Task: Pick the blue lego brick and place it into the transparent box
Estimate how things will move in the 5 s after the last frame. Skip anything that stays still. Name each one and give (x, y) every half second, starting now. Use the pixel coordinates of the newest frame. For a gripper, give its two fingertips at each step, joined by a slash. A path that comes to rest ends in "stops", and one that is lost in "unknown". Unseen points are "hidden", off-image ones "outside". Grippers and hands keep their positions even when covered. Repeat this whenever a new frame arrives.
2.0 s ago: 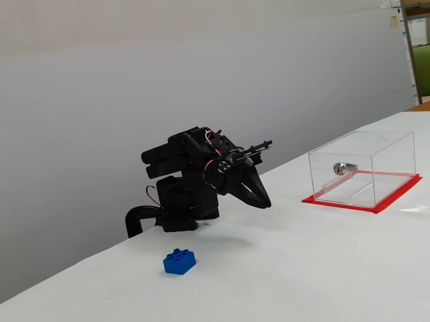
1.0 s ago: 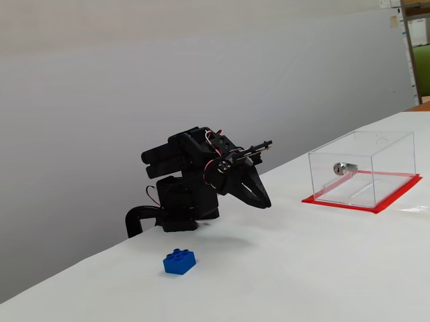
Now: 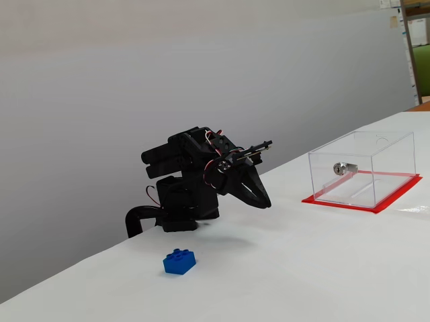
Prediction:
black robot gripper: (265, 207)/(270, 205) (265, 207)/(270, 205) (265, 207)/(270, 205) (265, 207)/(270, 205) (265, 207)/(270, 205) (273, 203)/(278, 201) (284, 200)/(288, 197) (278, 202)/(283, 199) (259, 205)/(265, 202) (234, 217)/(240, 215) (215, 224)/(221, 223)

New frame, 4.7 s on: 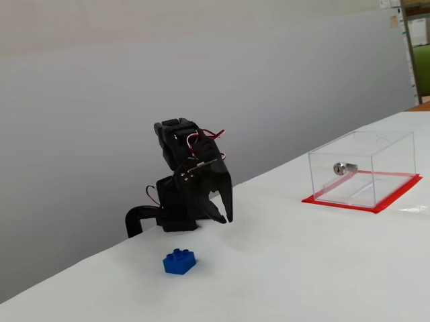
black robot gripper: (224, 222)/(230, 221) (208, 225)/(214, 224) (192, 227)/(198, 227) (181, 228)/(187, 228) (168, 230)/(185, 227) (152, 233)/(187, 228) (155, 241)/(189, 236) (159, 251)/(192, 246) (161, 256)/(194, 252) (163, 261)/(195, 258) (162, 264)/(192, 262)

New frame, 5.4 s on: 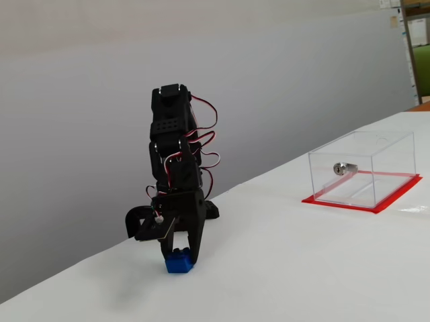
blue lego brick: (179, 261) (179, 260) (200, 225) (220, 191) (241, 157) (275, 142) (308, 128) (338, 115) (348, 114) (357, 140) (365, 173)
black robot gripper: (169, 263)/(193, 262) (169, 262)/(193, 260) (189, 231)/(213, 224) (210, 199)/(234, 189) (230, 168)/(254, 153) (268, 152)/(285, 140) (305, 136)/(316, 127) (339, 123)/(343, 115) (350, 121)/(349, 115) (354, 122)/(351, 115) (355, 123)/(351, 115)

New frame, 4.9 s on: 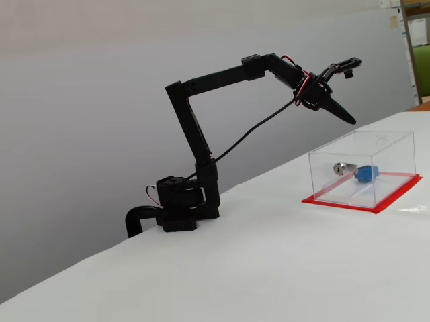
black robot gripper: (355, 123)/(351, 115) (355, 123)/(351, 115) (352, 120)/(351, 117) (350, 110)/(350, 108) (334, 110)/(334, 108) (294, 130)/(298, 128) (270, 156)/(275, 154) (265, 188)/(270, 186) (268, 198)/(273, 196) (268, 198)/(273, 196) (265, 206)/(270, 204)

